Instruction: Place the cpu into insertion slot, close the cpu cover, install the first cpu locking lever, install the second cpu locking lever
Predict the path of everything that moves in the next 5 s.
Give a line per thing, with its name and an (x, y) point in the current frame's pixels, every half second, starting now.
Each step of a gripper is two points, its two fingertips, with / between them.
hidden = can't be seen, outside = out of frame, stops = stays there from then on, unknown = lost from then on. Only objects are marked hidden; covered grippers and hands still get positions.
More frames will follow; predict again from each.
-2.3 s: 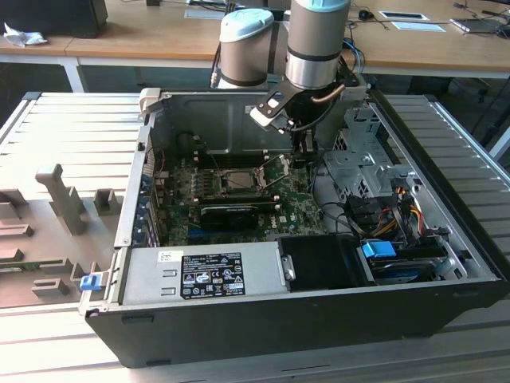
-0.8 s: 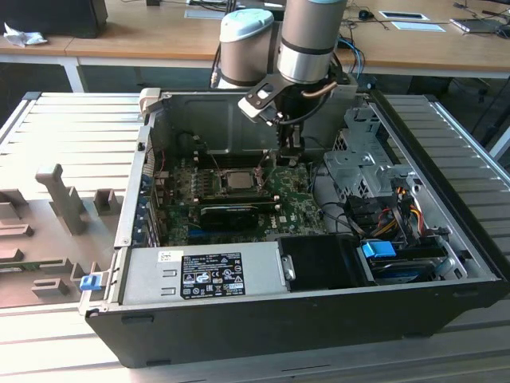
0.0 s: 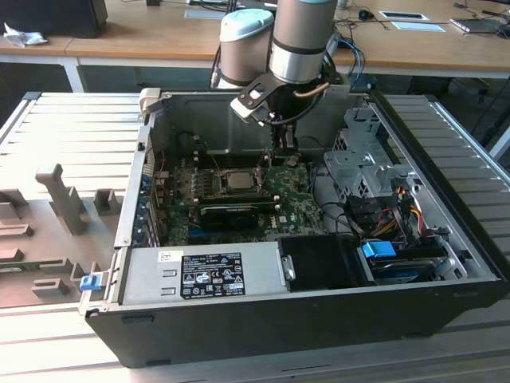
metal CPU socket cover: (263, 168) (248, 176) (242, 179) stops
gripper: (276, 166)/(276, 166) (261, 171)/(261, 171) (254, 173)/(254, 173) (246, 173)/(246, 173) (243, 173)/(243, 173) (241, 173)/(241, 173) (241, 171)/(241, 170) (242, 165)/(242, 165) (242, 159)/(242, 159) (242, 155)/(242, 155) (242, 155)/(242, 155)

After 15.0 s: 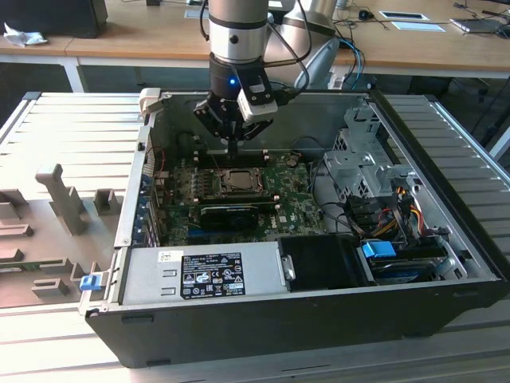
gripper: (233, 157)/(232, 157) (232, 157)/(232, 157) (230, 157)/(230, 157) (215, 158)/(214, 158) (212, 159)/(212, 159) (210, 160)/(210, 160) (208, 160)/(208, 160) (205, 162)/(205, 162) (204, 160)/(204, 160) (203, 155)/(203, 155) (202, 153)/(202, 153)

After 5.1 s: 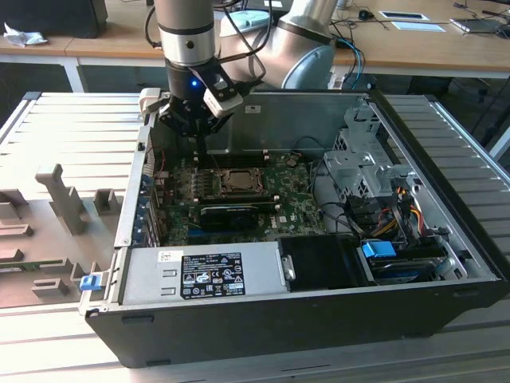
metal CPU locking lever: (213, 158) (218, 159) (224, 160) (229, 161) (235, 162) (236, 162) (237, 163) (237, 163) (238, 164) stops
gripper: (202, 153)/(202, 153) (208, 151)/(207, 151) (220, 151)/(219, 151) (228, 153)/(228, 153) (235, 155)/(234, 155) (236, 158)/(236, 158) (238, 158)/(238, 158) (243, 159)/(242, 159) (245, 161)/(245, 161) (247, 163)/(246, 163) (247, 164)/(247, 164)

